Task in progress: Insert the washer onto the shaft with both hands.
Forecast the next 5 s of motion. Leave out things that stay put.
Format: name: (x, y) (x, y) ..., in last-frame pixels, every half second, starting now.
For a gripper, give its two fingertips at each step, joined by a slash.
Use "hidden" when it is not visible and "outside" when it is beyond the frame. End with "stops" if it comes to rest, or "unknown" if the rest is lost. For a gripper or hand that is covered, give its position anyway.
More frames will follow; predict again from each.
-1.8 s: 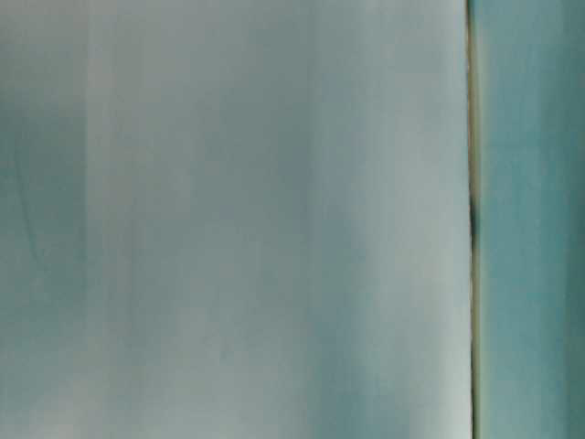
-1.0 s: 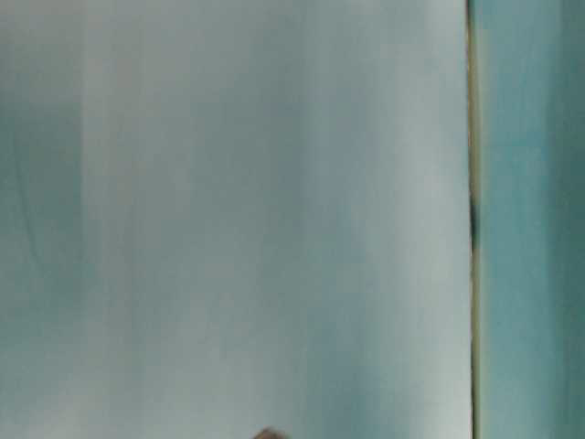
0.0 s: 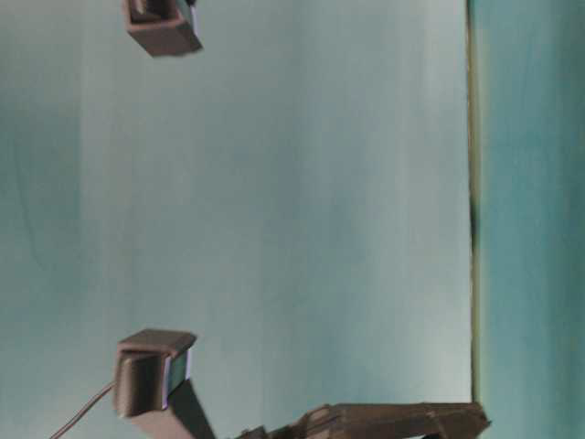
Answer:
robot's left gripper: (475, 424)/(477, 426) (509, 408)/(510, 409) (520, 378)/(574, 412) (563, 376)/outside outside outside outside outside outside outside outside
robot's right gripper: outside (534, 3)/(531, 5) outside/(522, 28) outside/(556, 32) outside outside outside outside outside outside outside

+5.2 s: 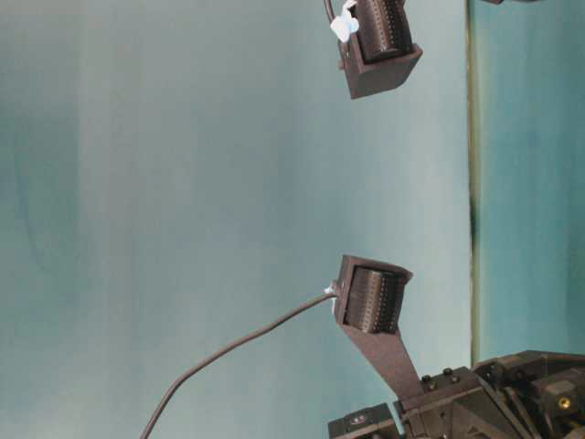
metal washer: hidden hidden hidden hidden hidden hidden (571, 275) (536, 250) (516, 226) (542, 207) (550, 174)
threaded metal shaft: hidden hidden hidden hidden hidden hidden hidden hidden (581, 103) (582, 123) (581, 126)
robot's left gripper: outside outside outside outside outside outside (556, 298)/(578, 305) (494, 261)/(510, 265) (509, 255)/(524, 257) (524, 235)/(540, 236) (531, 204)/(548, 202)

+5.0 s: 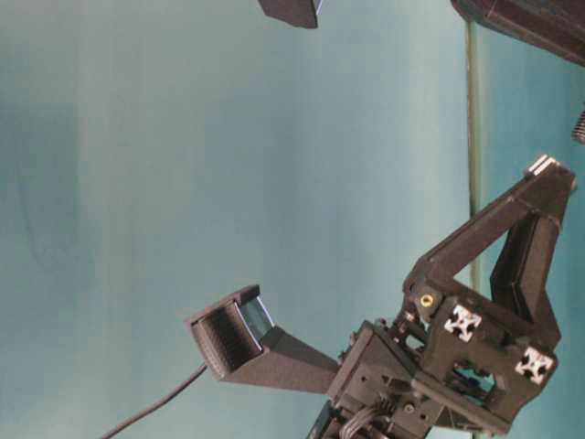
metal washer: (550, 174) (554, 168) (556, 155) (565, 145) (567, 135) (572, 115) (575, 107) (577, 105) (579, 108) stops
robot's left gripper: (531, 205)/(549, 203) (535, 199)/(552, 196) (536, 184)/(554, 180) (547, 178)/(566, 175) (548, 168)/(568, 164) (564, 150)/outside (577, 132)/outside (583, 137)/outside outside (572, 156)/outside (579, 175)/outside

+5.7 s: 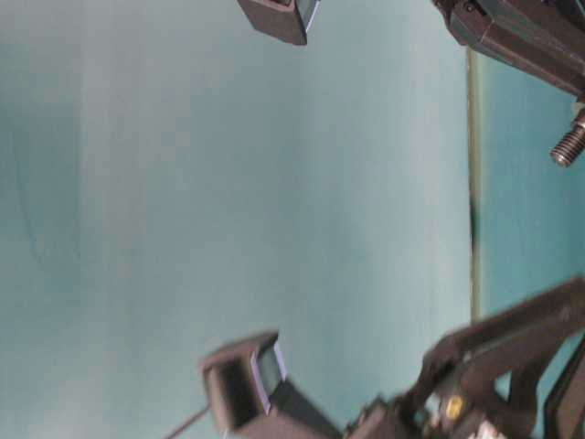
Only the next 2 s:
robot's left gripper: (579, 299)/outside (564, 399)/outside (554, 412)/outside stops

